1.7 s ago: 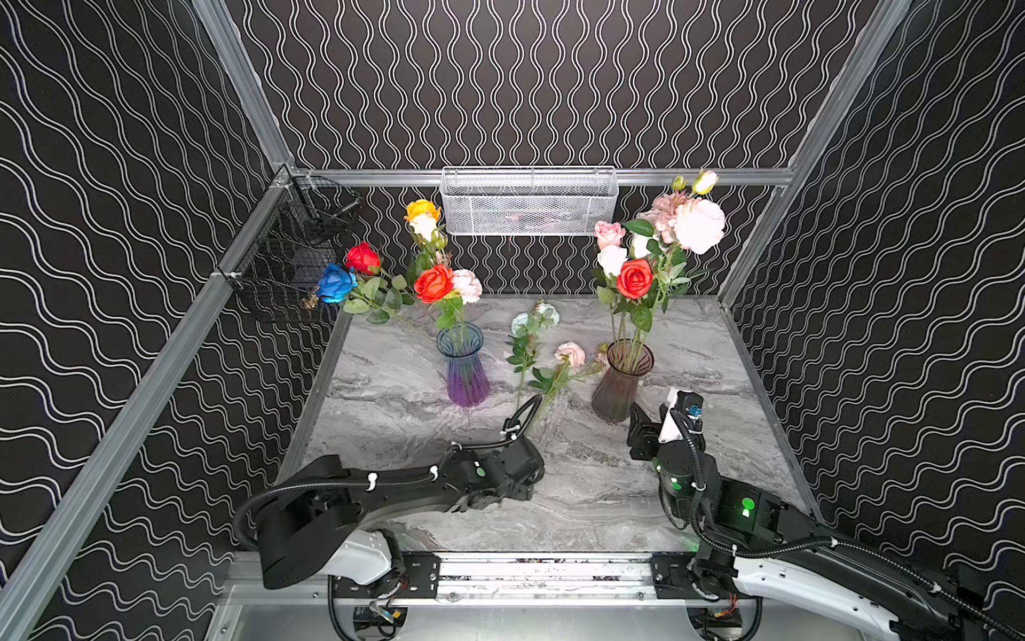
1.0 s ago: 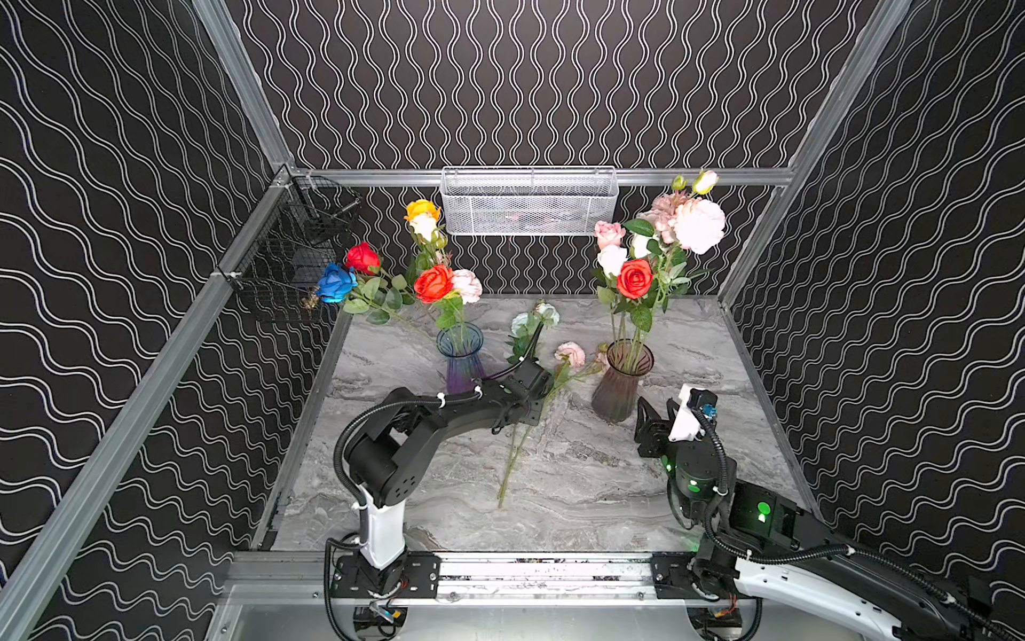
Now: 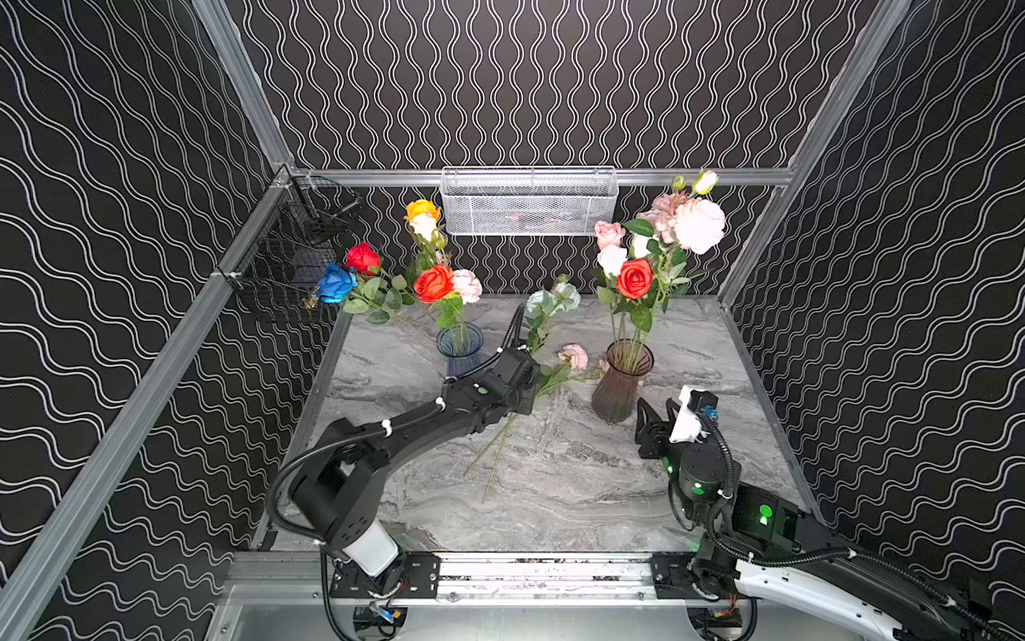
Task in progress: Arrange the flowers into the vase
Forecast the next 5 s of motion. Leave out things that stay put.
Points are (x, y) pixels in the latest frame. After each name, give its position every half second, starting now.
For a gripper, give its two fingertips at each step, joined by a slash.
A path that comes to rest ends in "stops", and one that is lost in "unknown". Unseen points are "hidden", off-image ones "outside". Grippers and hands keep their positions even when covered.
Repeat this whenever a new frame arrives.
white flower stem: (532, 346) (528, 327) (524, 284) (521, 204) (517, 123) (494, 163) (471, 202) (478, 226) (494, 246) (509, 265) (511, 268)
robot's left gripper: (520, 388)/(520, 388) (517, 372)/(518, 372) (499, 368)/(500, 368) (502, 312)/(503, 312) (491, 228)/(492, 228) (469, 250)/(470, 250) (462, 292)/(463, 292) (452, 307)/(458, 308) (448, 309)/(456, 309) (447, 309)/(454, 309) (449, 300)/(456, 300)
robot's right gripper: (641, 400)/(667, 401) (606, 404)/(631, 399) (601, 399)/(627, 394) (584, 399)/(610, 390) stops

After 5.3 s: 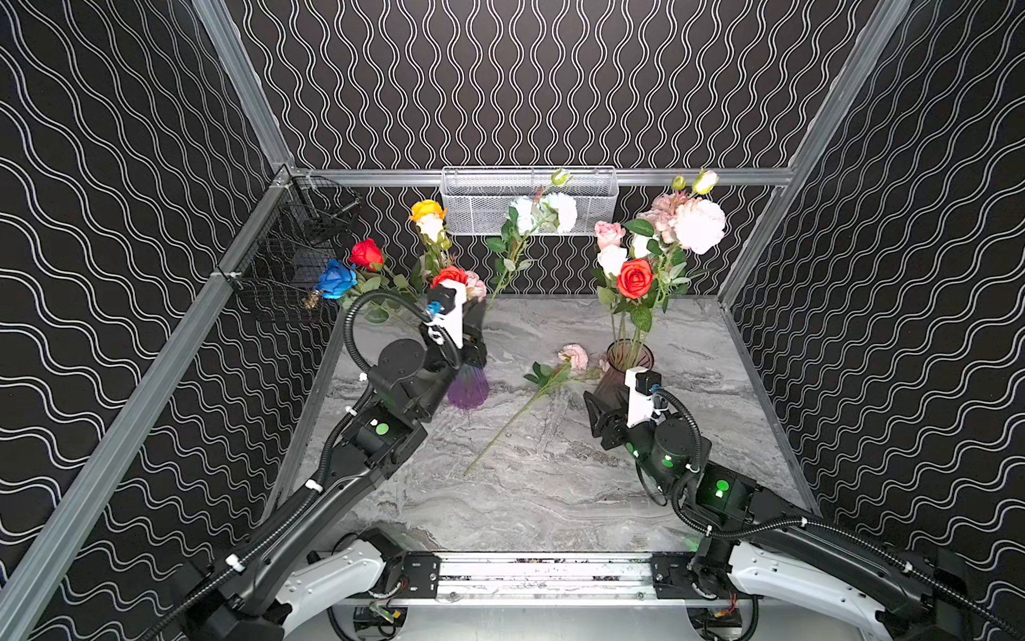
pale pink flower stem: (548, 388) (548, 388) (548, 388) (548, 388) (548, 388) (547, 388) (540, 386) (518, 385) (497, 346) (505, 237) (463, 170)
robot's left gripper: (478, 299)/(484, 301) (532, 352)/(543, 361) (533, 397)/(546, 408) (527, 407)/(539, 415) (526, 397)/(536, 404) (530, 405)/(531, 406) (525, 404)/(527, 405) (493, 415)/(495, 416) (475, 388)/(477, 389) (485, 303)/(488, 304) (429, 218)/(432, 218)
robot's right gripper: (587, 392)/(613, 385) (596, 394)/(622, 388) (606, 395)/(633, 391) (603, 398)/(629, 394) (602, 399)/(628, 394) (601, 399)/(628, 394) (603, 398)/(629, 394) stops

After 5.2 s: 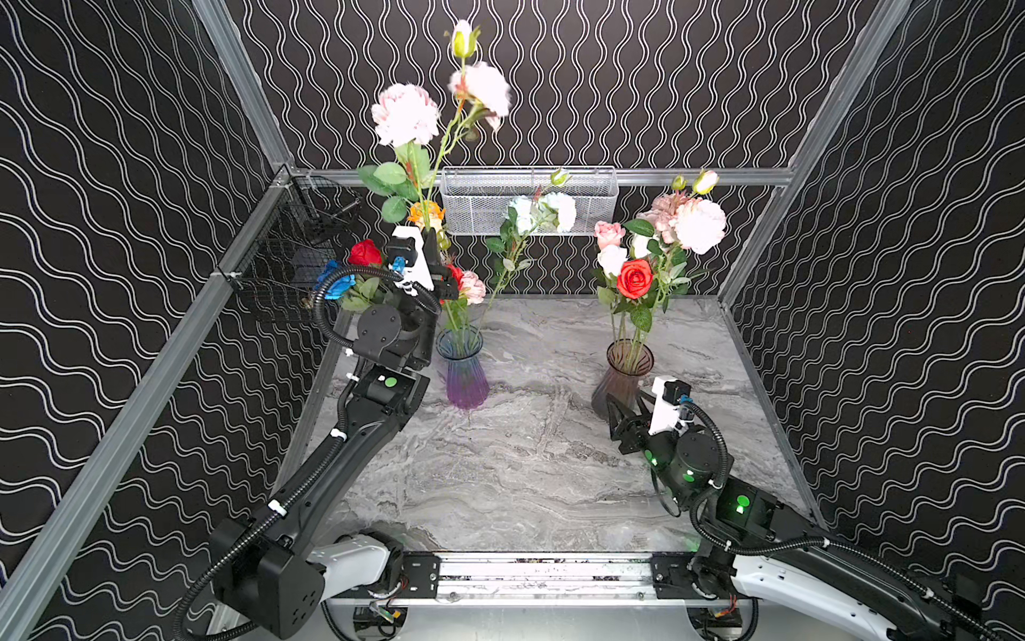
pale pink flower stem: (432, 157) (436, 190) (440, 223) (444, 256) (449, 272) (452, 287) (448, 297) (445, 304) (446, 305) (445, 312) (439, 319)
robot's left gripper: (428, 230)/(430, 230) (435, 262)/(437, 262) (443, 288)/(445, 289) (441, 304)/(443, 304) (443, 311)/(446, 311) (438, 315)/(452, 316) (435, 317)/(458, 317) (439, 323)/(461, 323) (433, 333)/(465, 332) (429, 349)/(463, 350) (424, 371)/(458, 374)

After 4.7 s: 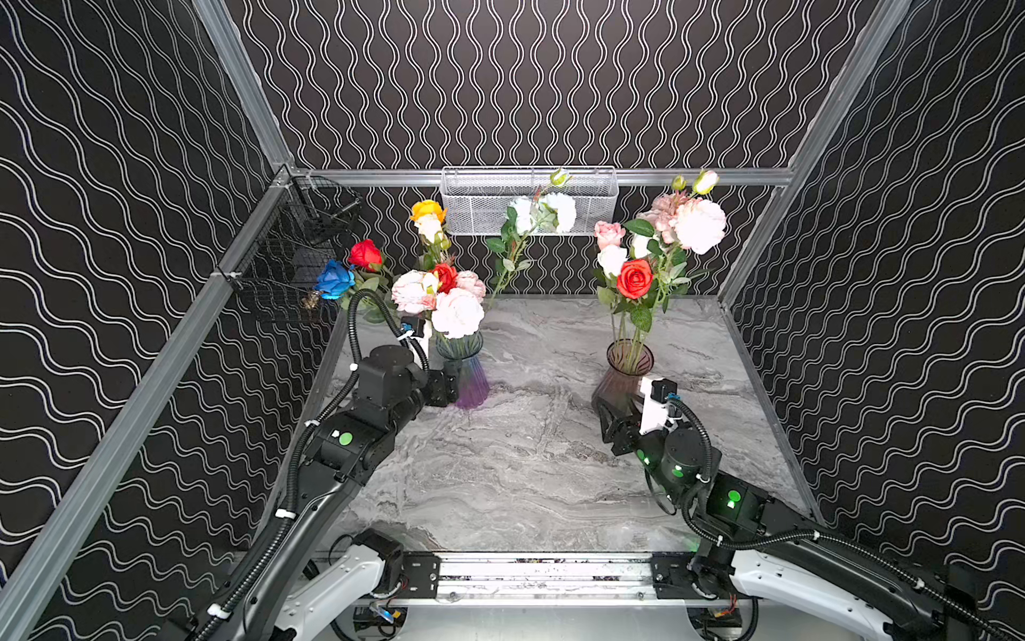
pale pink flower stem: (444, 316) (436, 321) (421, 323) (401, 323) (388, 320) stops
robot's left gripper: (426, 360)/(460, 362) (420, 379)/(453, 381) (412, 396)/(444, 396) (409, 415)/(437, 413) (409, 423)/(434, 420) (422, 438)/(442, 433) (418, 438)/(433, 427) (419, 412)/(428, 400) (409, 400)/(417, 388) (421, 391)/(428, 380) (432, 388)/(438, 379)
robot's right gripper: (600, 398)/(626, 393) (601, 397)/(628, 391) (602, 396)/(629, 391) (603, 397)/(629, 391) (604, 397)/(630, 392) (605, 397)/(631, 392) (629, 391)/(656, 390) (686, 384)/(710, 396) (687, 396)/(699, 412) (658, 395)/(664, 406) (640, 396)/(644, 406)

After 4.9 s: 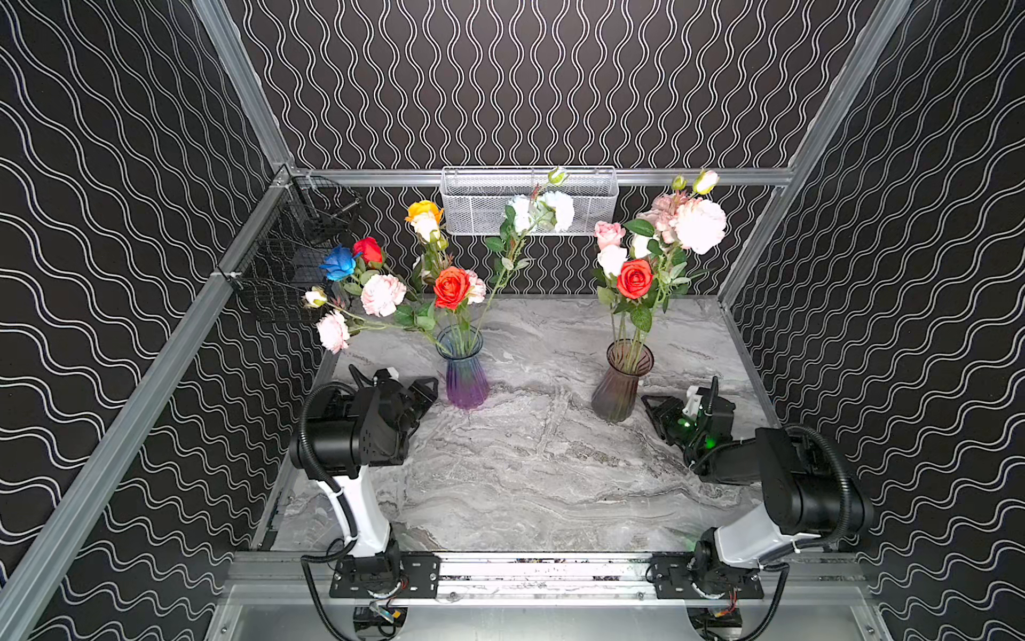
white flower stem: (509, 268) (509, 268) (508, 264) (511, 260) (514, 258) (531, 260) (543, 262) stops
pale pink flower stem: (386, 317) (386, 317) (388, 320) (399, 325) (405, 324) (417, 325) (426, 323) stops
blue-purple glass vase: (464, 367) (464, 367) (464, 367) (472, 369) (477, 369) (489, 369) (498, 371) stops
brown glass vase: (621, 381) (618, 380) (609, 380) (607, 380) (607, 380) (601, 380) (595, 380) stops
robot's left gripper: (429, 389)/(436, 379) (438, 386)/(444, 378) (440, 385)/(446, 377) (447, 384)/(453, 377) (453, 382)/(459, 375) (464, 382)/(471, 376) (474, 380)/(481, 374) (476, 380)/(483, 374) (457, 390)/(464, 383) (433, 388)/(444, 378) (389, 403)/(419, 382)
robot's right gripper: (643, 397)/(648, 407) (635, 391)/(640, 400) (626, 390)/(631, 400) (624, 389)/(629, 398) (624, 386)/(629, 396) (614, 387)/(620, 396) (608, 383)/(614, 392) (605, 381)/(611, 390) (617, 385)/(624, 395) (640, 377)/(648, 390) (661, 361)/(683, 384)

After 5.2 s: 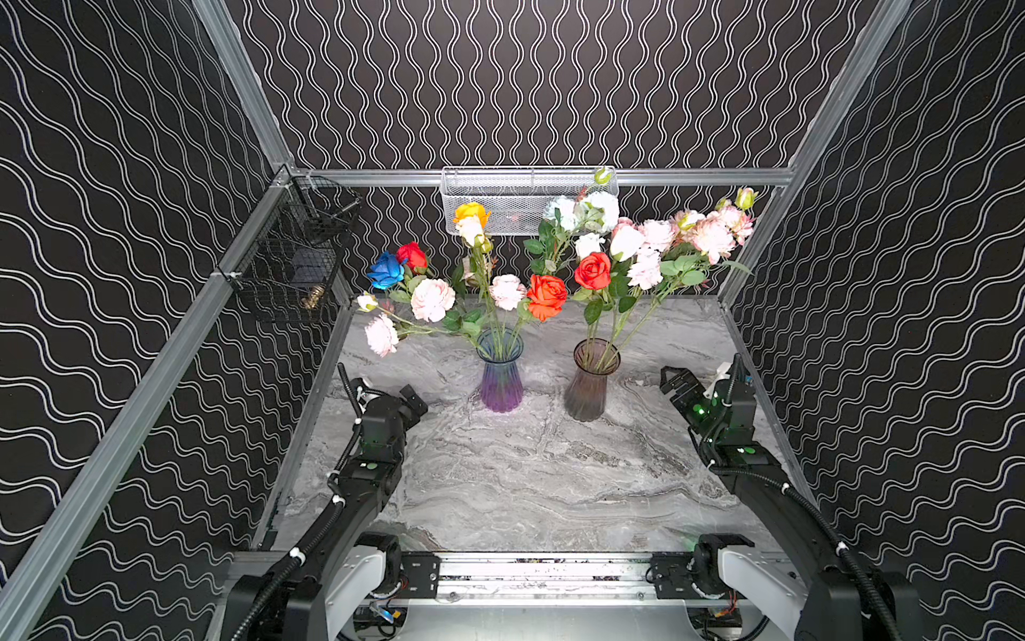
robot's left gripper: (377, 411)/(409, 387) (363, 423)/(400, 403) (376, 409)/(415, 402) (385, 385)/(424, 382) stops
robot's right gripper: (664, 369)/(687, 393) (664, 375)/(687, 397) (671, 372)/(697, 393) (673, 374)/(706, 389) (661, 386)/(702, 388) (677, 374)/(718, 383) stops

